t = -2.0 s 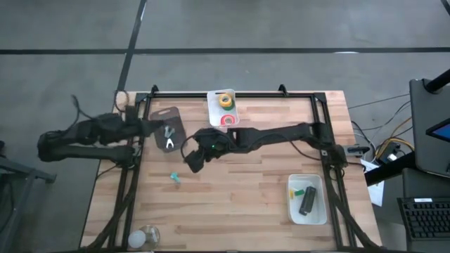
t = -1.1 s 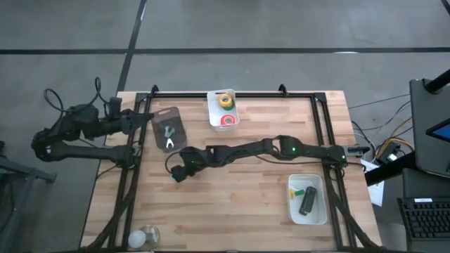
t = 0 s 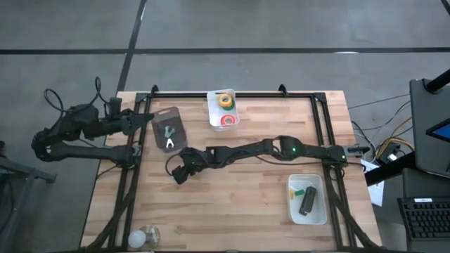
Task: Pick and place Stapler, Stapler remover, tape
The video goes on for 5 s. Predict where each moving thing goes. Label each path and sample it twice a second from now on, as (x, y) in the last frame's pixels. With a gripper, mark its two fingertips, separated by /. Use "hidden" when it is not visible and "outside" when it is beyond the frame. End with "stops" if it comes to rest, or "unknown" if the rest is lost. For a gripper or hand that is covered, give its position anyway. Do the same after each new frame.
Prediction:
teal staple remover: (175, 178) hidden hidden hidden (167, 178) (161, 162) (163, 126) (164, 116) stops
left gripper: (155, 116)/(155, 114) (155, 116)/(155, 114) (155, 117)/(155, 115) (155, 117)/(155, 115) (155, 117)/(155, 115) (149, 114)/(149, 112) (145, 110)/(145, 108) (160, 115)/(160, 111) stops
right gripper: (172, 174)/(177, 180) (173, 175)/(177, 180) (174, 176)/(176, 179) (172, 175)/(175, 178) (167, 174)/(169, 177) (160, 158)/(162, 161) (163, 122)/(164, 124) (165, 113)/(165, 116) stops

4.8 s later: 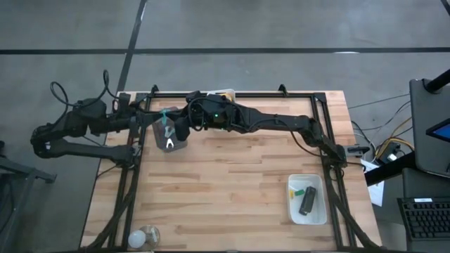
teal staple remover: (165, 115) (162, 116) (160, 118) (165, 125) (169, 129) hidden hidden (175, 134) stops
left gripper: (164, 115)/(163, 112) (162, 115)/(162, 112) (161, 116)/(161, 114) (165, 125)/(166, 123) (170, 132)/(171, 128) (174, 133)/(174, 129) (174, 133)/(174, 129) (170, 134)/(170, 131) (163, 138)/(163, 136) (168, 141)/(168, 139) (173, 141)/(173, 138)
right gripper: (165, 112)/(165, 115) (168, 114)/(164, 120) (171, 115)/(163, 123) (171, 119)/(164, 127) (172, 123)/(165, 131) (174, 126)/(168, 135) (174, 135)/(171, 142) (173, 141)/(173, 147) (174, 141)/(174, 146) (186, 139)/(187, 141) (218, 140)/(218, 142)

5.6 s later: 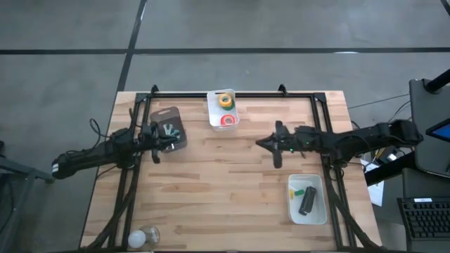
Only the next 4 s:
right gripper: (255, 141)/(255, 143) (272, 141)/(272, 143) (277, 142)/(277, 144) stops

